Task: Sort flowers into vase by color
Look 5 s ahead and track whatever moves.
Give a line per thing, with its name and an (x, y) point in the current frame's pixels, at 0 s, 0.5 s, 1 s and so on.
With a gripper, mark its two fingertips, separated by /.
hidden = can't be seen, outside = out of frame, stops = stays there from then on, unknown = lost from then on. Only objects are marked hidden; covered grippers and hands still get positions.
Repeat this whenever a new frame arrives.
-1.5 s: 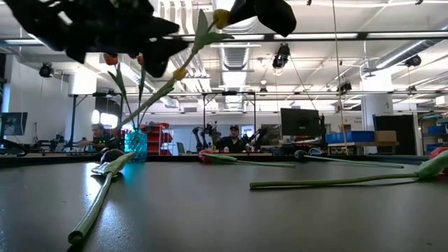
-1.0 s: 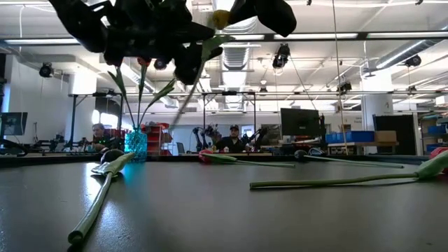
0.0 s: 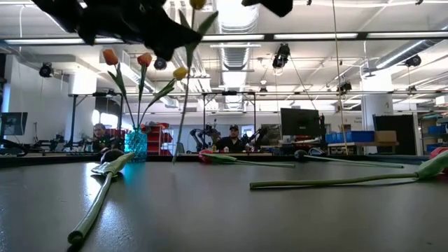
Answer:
yellow tulip: (188, 67) (166, 45) (145, 23) (138, 35) (143, 70) (143, 82) (143, 89) (142, 93) (141, 96) (139, 95) (137, 92)
left gripper: (202, 36)/(200, 39) outside outside outside (153, 46)/(150, 48) (152, 53)/(149, 56) (150, 62)/(146, 65) (147, 70)/(144, 72) (144, 77)/(141, 79) (142, 74)/(139, 76) (142, 65)/(138, 68)
right gripper: (242, 4)/(246, 6) (255, 7)/(259, 9) (269, 10)/(272, 13) (274, 11)/(277, 14) stops

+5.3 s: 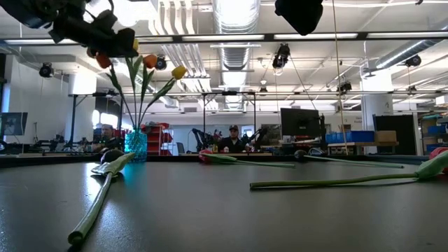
yellow tulip: (134, 86) (137, 95) stops
blue glass vase: (136, 146) (146, 146) (150, 146) stops
left gripper: (139, 54)/(136, 56) (143, 66)/(139, 68) (145, 61)/(120, 64) (137, 40)/(120, 43) (129, 19)/(119, 21) (120, 1)/(117, 3) (119, 6)/(117, 9) (122, 18)/(121, 21) (124, 21)/(123, 24) stops
right gripper: (274, 11)/(277, 14) (274, 11)/(277, 14) (274, 11)/(277, 14) (274, 30)/(277, 33) (273, 50)/(276, 52) (273, 76)/(277, 78) (277, 83)/(280, 86) (297, 116)/(303, 112) (305, 133)/(311, 129) (310, 144)/(314, 142) (314, 155)/(318, 155)

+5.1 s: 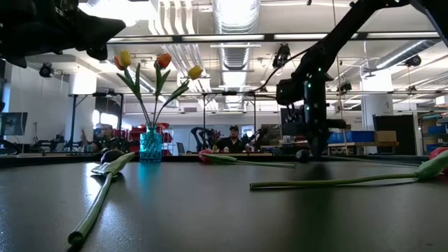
dark purple tulip: (346, 159) (326, 72) (389, 35) hidden hidden hidden hidden hidden hidden hidden hidden
left gripper: (126, 24)/(125, 27) (125, 20)/(124, 22) (125, 15)/(124, 17) (127, 15)/(125, 17) (128, 15)/(127, 17) (130, 16)/(129, 19) (131, 17)/(129, 19) (132, 18)/(130, 20) stops
right gripper: (315, 157)/(318, 157) (295, 77)/(299, 78) outside outside outside outside outside outside outside outside outside

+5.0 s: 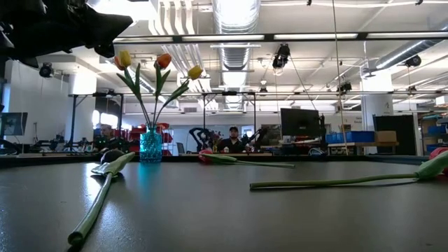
left gripper: (133, 20)/(132, 22) (134, 20)/(132, 23) (135, 23)/(134, 26) (136, 24)/(135, 27) (137, 24)/(135, 27) (137, 24)/(135, 27) (137, 24)/(135, 27) (137, 24)/(135, 27) (147, 37)/(146, 40) (151, 41)/(150, 44) (151, 44)/(150, 46)
right gripper: outside outside outside outside outside outside (258, 12)/(263, 16) (245, 80)/(250, 80) (233, 139)/(240, 136) (226, 159)/(235, 157) (231, 163)/(235, 162)

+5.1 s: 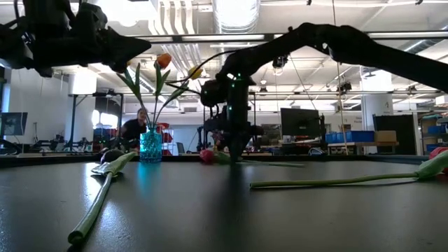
red tulip: (243, 160) (270, 98) (297, 35) (327, 18) (337, 16) (335, 16) (336, 16) (318, 34) (312, 31) (361, 17) (425, 15)
left gripper: (151, 44)/(150, 47) (164, 34)/(163, 38) (177, 24)/(175, 28) (222, 0)/(223, 2) (273, 0)/(275, 0) (298, 0)/(299, 0) (305, 0)/(302, 0) (317, 10)/(315, 15) (313, 8)/(312, 11) (328, 0)/(326, 0) outside
right gripper: (232, 163)/(235, 162) outside outside outside outside outside outside outside outside (337, 36)/(341, 40) (345, 38)/(348, 41)

